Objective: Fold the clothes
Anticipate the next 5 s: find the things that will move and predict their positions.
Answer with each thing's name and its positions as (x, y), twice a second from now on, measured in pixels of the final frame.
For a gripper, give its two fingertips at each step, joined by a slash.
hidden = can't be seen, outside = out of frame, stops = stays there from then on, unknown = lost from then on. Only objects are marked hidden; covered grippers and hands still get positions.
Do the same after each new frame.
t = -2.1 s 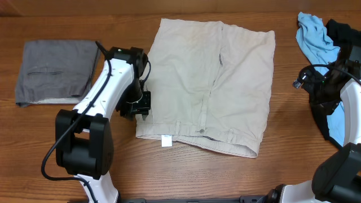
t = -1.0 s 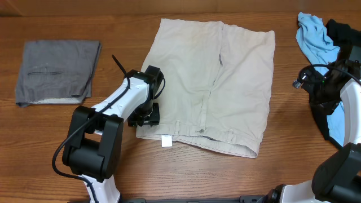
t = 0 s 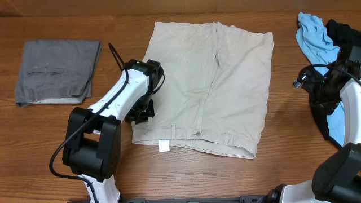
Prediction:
beige shorts: (204, 89) (204, 89) (204, 89) (201, 89) (195, 89) (190, 90) (190, 90) (190, 90) (190, 90) (190, 92) (190, 94)
robot's left gripper: (130, 123)/(135, 123) (147, 111)/(153, 110) (146, 126)/(155, 125) (143, 133)/(153, 132) (121, 124)/(132, 121) (124, 95)/(138, 93) (137, 76)/(154, 74) (136, 75)/(156, 72) (137, 73)/(156, 71) (137, 73)/(156, 70) (142, 72)/(156, 70)
robot's right gripper: (293, 85)/(316, 104) (293, 85)/(316, 104) (293, 85)/(316, 104) (293, 85)/(316, 104) (293, 85)/(316, 104) (296, 78)/(318, 96) (268, 89)/(278, 100) (236, 129)/(236, 129) (222, 148)/(222, 148) (219, 156)/(219, 156) (223, 111)/(223, 112)

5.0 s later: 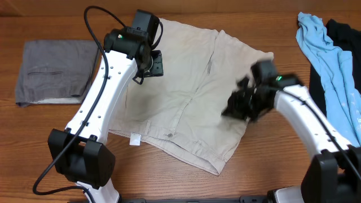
beige shorts: (190, 94) (190, 94) (190, 94) (190, 94) (190, 94) (191, 95) (195, 97) (199, 99) (205, 103) (214, 107) (219, 110)
robot's left gripper: (142, 72)/(156, 70) (161, 69)/(161, 69) (202, 60)/(202, 60) (206, 70)/(206, 70) (200, 57)/(200, 57) (198, 62)/(198, 62) (206, 67)/(206, 67) (211, 70)/(211, 70) (243, 96)/(243, 96) (218, 72)/(219, 72) (164, 88)/(164, 88)
robot's right gripper: (223, 111)/(223, 112) (258, 72)/(281, 86) (261, 72)/(285, 86) stops

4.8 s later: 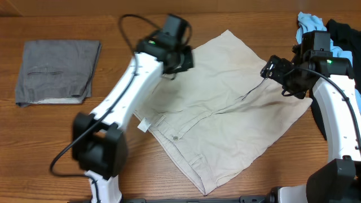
beige shorts: (219, 110) (219, 110) (219, 110) (219, 110) (220, 107) (217, 102) (216, 100) (216, 100) (216, 100) (214, 98) (208, 91)
robot's left gripper: (184, 66)/(184, 66) (149, 99)/(150, 99) (142, 112)/(142, 112) (140, 115)/(140, 115) (139, 109)/(139, 109) (132, 76)/(133, 76) (122, 65)/(122, 65) (150, 98)/(150, 98) (172, 118)/(173, 118) (166, 107)/(168, 107) (152, 78)/(152, 78)

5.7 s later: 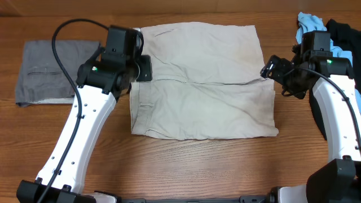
robot's left gripper: (142, 68)/(143, 68) (140, 80)/(145, 79) (142, 88)/(147, 88) (142, 89)/(148, 89) (144, 91)/(144, 91) (140, 102)/(140, 102) (131, 104)/(131, 104) (131, 116)/(140, 114) stops
robot's right gripper: (261, 72)/(285, 86) (272, 79)/(272, 79) (262, 88)/(262, 88) (259, 86)/(259, 86) (261, 85)/(261, 85) (275, 65)/(279, 67) (280, 97)/(285, 102) (268, 124)/(280, 137) (267, 120)/(273, 129) (265, 124)/(271, 135) (265, 123)/(271, 135)

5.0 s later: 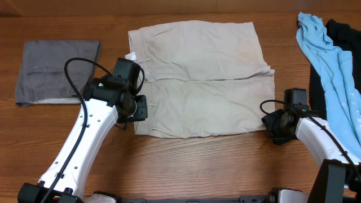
robot's left gripper: (132, 116)/(141, 114) (131, 116)/(145, 114) (131, 116)/(145, 114) (130, 116)/(146, 114) (130, 134)/(144, 129) (134, 143)/(147, 135) (138, 135)/(150, 123) (137, 140)/(148, 127) (138, 137)/(148, 123) (140, 135)/(145, 127) (145, 133)/(145, 133)
robot's right gripper: (265, 123)/(271, 135) (266, 121)/(270, 131) (266, 123)/(270, 132) (269, 126)/(269, 127) (269, 127)/(269, 127) (269, 126)/(269, 127) (269, 126)/(270, 127) (269, 126)/(270, 127) (269, 126)/(270, 128) (270, 127)/(270, 127) (273, 127)/(273, 127)

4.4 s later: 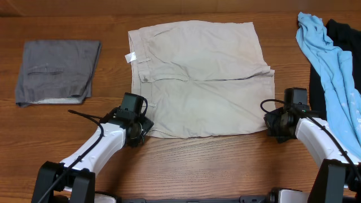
beige shorts: (201, 80) (201, 81) (199, 87) (197, 86) (195, 81) (193, 76) (189, 74) (187, 71) (183, 71) stops
robot's left gripper: (139, 136)/(146, 125) (144, 132)/(144, 131) (138, 137)/(138, 137) (133, 140)/(133, 140) (124, 110)/(124, 110) (118, 89)/(118, 89) (113, 74)/(113, 74) (116, 73)/(116, 72) (112, 72)/(123, 64) (113, 47)/(117, 45) (136, 57)/(136, 57)
robot's right gripper: (269, 126)/(270, 127) (271, 129)/(271, 129) (280, 123)/(280, 123) (287, 98)/(287, 98) (284, 61)/(284, 61) (265, 42)/(265, 42) (253, 33)/(253, 33) (249, 33)/(249, 34) (240, 34)/(245, 37) (235, 36)/(252, 45) (247, 63)/(247, 63)

